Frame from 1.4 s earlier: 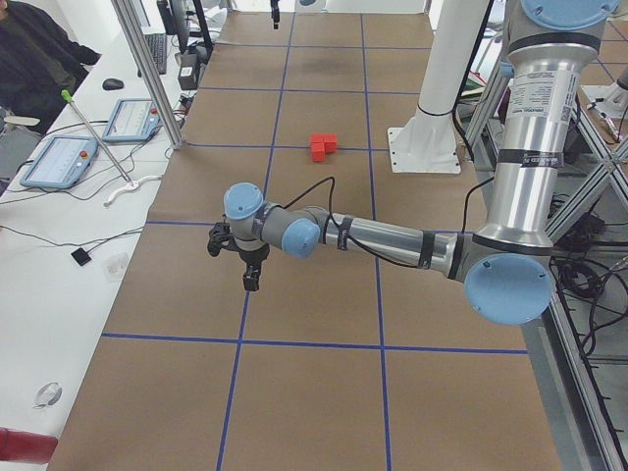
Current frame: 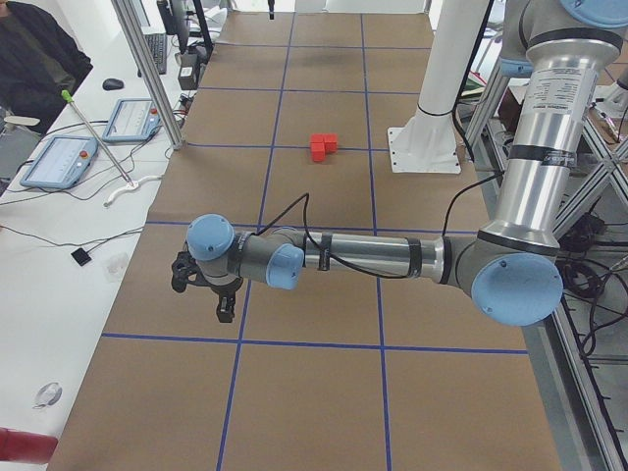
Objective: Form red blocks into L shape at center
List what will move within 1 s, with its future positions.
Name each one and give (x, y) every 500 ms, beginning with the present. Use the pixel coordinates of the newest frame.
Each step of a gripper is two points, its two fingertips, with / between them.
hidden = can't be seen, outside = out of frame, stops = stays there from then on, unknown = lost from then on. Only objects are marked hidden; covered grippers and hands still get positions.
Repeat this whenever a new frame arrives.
robot's right gripper: (273, 20)/(273, 13) (285, 21)/(284, 16) (286, 22)/(287, 16)

